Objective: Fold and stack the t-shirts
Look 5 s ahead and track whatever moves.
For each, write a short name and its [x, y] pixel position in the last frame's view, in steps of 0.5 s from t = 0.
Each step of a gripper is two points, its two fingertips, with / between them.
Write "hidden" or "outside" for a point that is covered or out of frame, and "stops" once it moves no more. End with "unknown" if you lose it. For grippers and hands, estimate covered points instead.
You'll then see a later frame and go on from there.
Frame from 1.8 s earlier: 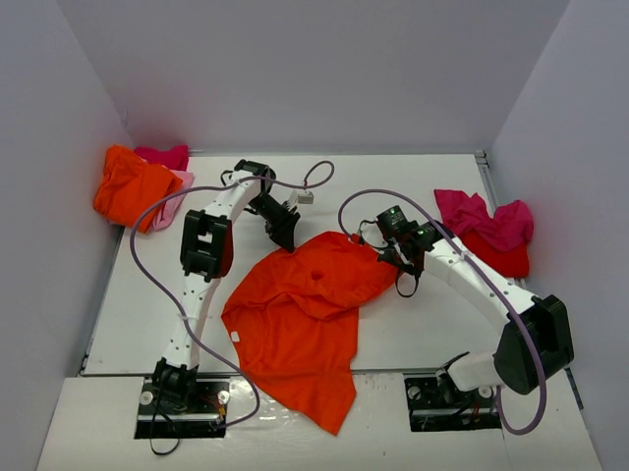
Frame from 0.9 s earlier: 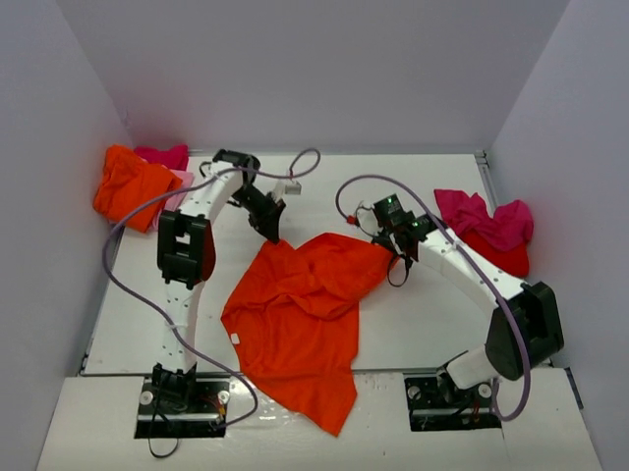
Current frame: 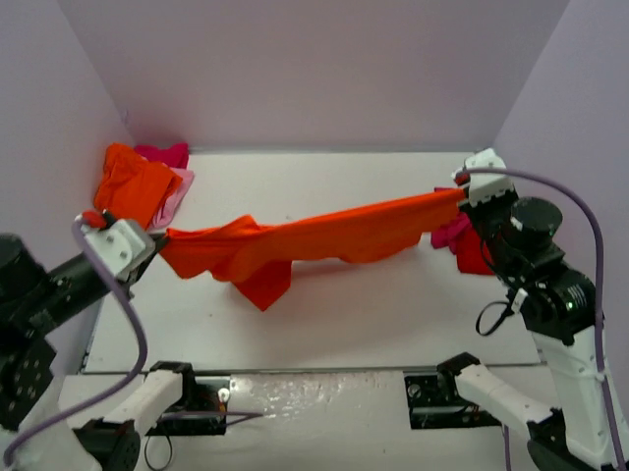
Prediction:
orange t-shirt: [300, 243] [295, 252] [287, 257] [284, 220] [281, 181] [281, 190] [280, 263] [293, 257] [284, 235] stops
left gripper: [167, 240]/[168, 234] [179, 210]/[180, 204] [205, 157]/[208, 152] [181, 145]/[182, 139] [147, 141]/[147, 133] [124, 161]/[120, 152] [150, 172]/[149, 165] [183, 160]/[185, 155] [193, 162]/[197, 159] [203, 168]/[207, 165] [200, 181]/[205, 177]
right gripper: [462, 198]/[465, 204] [429, 200]/[433, 205] [388, 194]/[393, 197] [409, 164]/[414, 167] [443, 134]/[446, 139] [472, 119]/[475, 125] [438, 163]/[442, 168] [398, 181]/[403, 184] [367, 175]/[372, 178] [361, 173]/[366, 176] [362, 182]/[368, 185]

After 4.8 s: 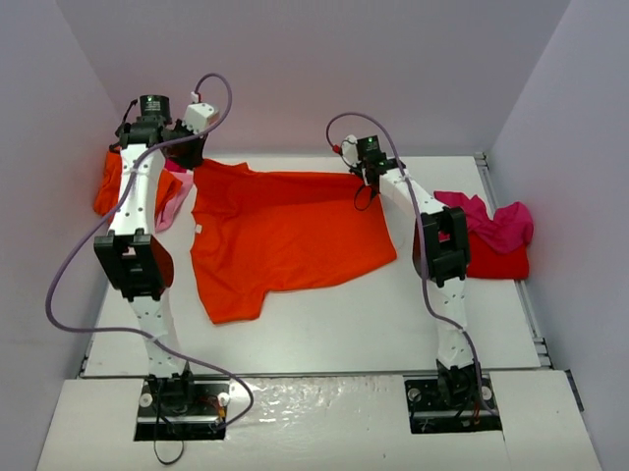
orange t-shirt: [283, 234] [285, 248] [285, 252] [285, 250] [285, 250] [285, 250] [292, 247] [298, 244] stops
left gripper: [198, 168]/[202, 164] [206, 207]/[211, 204] [208, 231]/[224, 203] [202, 199]/[214, 195] [214, 206]/[224, 208] [222, 219]/[227, 218] [210, 223]/[215, 222] [201, 225]/[206, 224] [205, 214]/[212, 215] [214, 221]/[233, 216] [214, 289]/[235, 273]
right gripper: [362, 177]/[367, 180] [364, 193]/[369, 196] [348, 209]/[372, 223] [349, 181]/[375, 197] [342, 186]/[364, 201] [355, 200]/[363, 204] [364, 197]/[371, 201] [372, 195]/[378, 198] [372, 196]/[379, 200] [368, 193]/[387, 215] [388, 199]/[410, 227]

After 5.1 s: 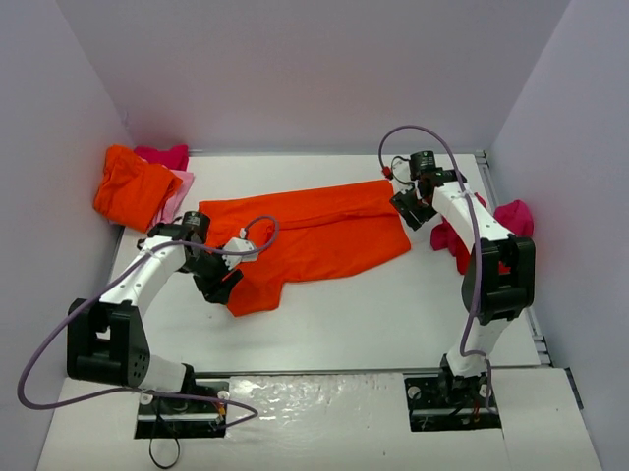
left gripper: [214, 302]/[236, 285] [208, 321]/[236, 308] [211, 323]/[237, 311] [217, 314]/[230, 308] [222, 297]/[235, 292] [221, 295]/[245, 284] [212, 314]/[245, 302] [204, 325]/[240, 322] [217, 319]/[249, 317] [237, 308]/[260, 307] [240, 282]/[269, 273]
right gripper: [392, 200]/[415, 230] [383, 204]/[405, 235] [382, 206]/[403, 237] [382, 207]/[403, 238] [381, 209]/[402, 240] [379, 211]/[401, 243] [374, 215]/[396, 245] [366, 219]/[390, 248] [369, 220]/[392, 248] stops

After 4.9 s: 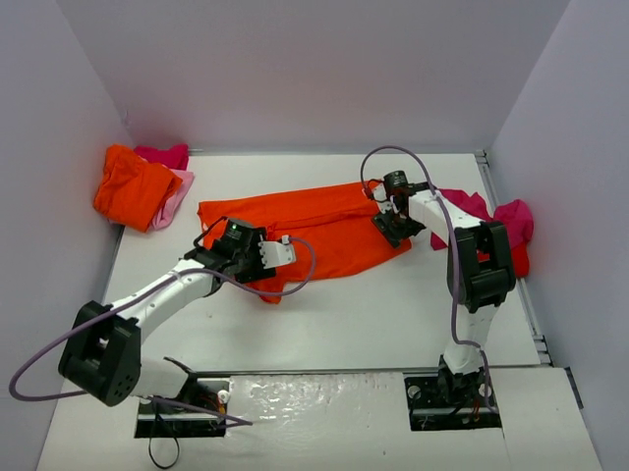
orange t-shirt: [301, 238] [299, 241] [296, 244] [290, 248] [290, 249] [291, 249] [292, 247] [296, 245] [300, 226] [298, 221] [294, 219]
left gripper: [244, 283]/[272, 275] [230, 279]/[261, 267] [216, 275]/[251, 260] [207, 291]/[243, 275] [207, 251]/[222, 244] [216, 222]/[222, 220] [225, 217]/[233, 219] [226, 220]/[231, 222] [229, 201]/[234, 201] [227, 196]/[232, 196] [222, 188]/[228, 189]
right gripper: [374, 220]/[396, 247] [373, 222]/[396, 249] [372, 223]/[395, 251] [355, 228]/[379, 250] [367, 210]/[390, 231] [356, 203]/[374, 219] [352, 201]/[369, 214] [356, 205]/[367, 212] [351, 191]/[363, 185] [352, 180]/[367, 177] [357, 162]/[379, 175]

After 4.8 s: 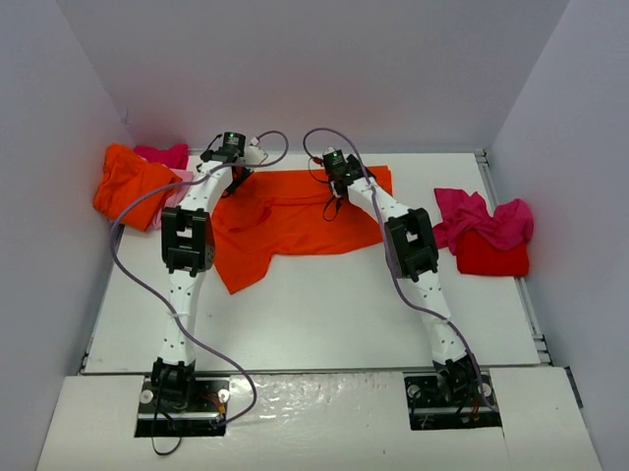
left gripper: [225, 195]/[231, 194] [219, 201]/[226, 200] [212, 269]/[225, 264] [213, 296]/[227, 290] [217, 299]/[229, 295] [220, 299]/[230, 295] [224, 299]/[231, 295] [222, 289]/[228, 285] [216, 265]/[222, 262] [218, 253]/[224, 250] [216, 235]/[221, 232]
right gripper: [353, 176]/[370, 175] [372, 153]/[394, 175] [392, 172]/[410, 198] [393, 187]/[411, 215] [392, 190]/[411, 219] [392, 190]/[410, 219] [391, 189]/[410, 220] [383, 204]/[403, 233] [361, 238]/[385, 264] [321, 241]/[351, 261] [292, 239]/[323, 254]

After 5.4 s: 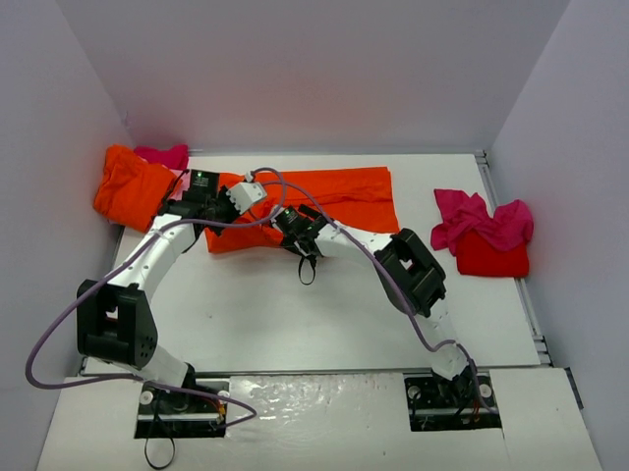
right gripper: [300, 206]/[327, 220] [327, 212]/[359, 230] [340, 194]/[373, 213] [353, 176]/[388, 194] [365, 161]/[399, 181] [371, 190]/[401, 208] [362, 208]/[385, 221] [368, 219]/[375, 245] [369, 223]/[374, 246] [374, 225]/[378, 240] [375, 229]/[379, 239]

